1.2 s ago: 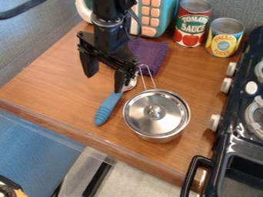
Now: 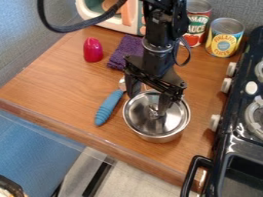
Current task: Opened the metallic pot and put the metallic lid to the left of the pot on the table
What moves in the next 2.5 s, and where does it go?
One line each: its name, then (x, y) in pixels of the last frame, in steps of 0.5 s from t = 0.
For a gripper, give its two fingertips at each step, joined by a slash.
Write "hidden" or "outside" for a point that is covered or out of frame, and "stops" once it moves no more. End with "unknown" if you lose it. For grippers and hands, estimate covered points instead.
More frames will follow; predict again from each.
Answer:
round metal lid with knob: (157, 113) (155, 113) (146, 95) (88, 75) (54, 76) (32, 80)
black robot gripper: (132, 98)/(161, 115) (144, 108)/(161, 117) (138, 94)/(152, 98) (81, 72)/(96, 76) (48, 73)/(61, 75) (26, 78)/(37, 80)

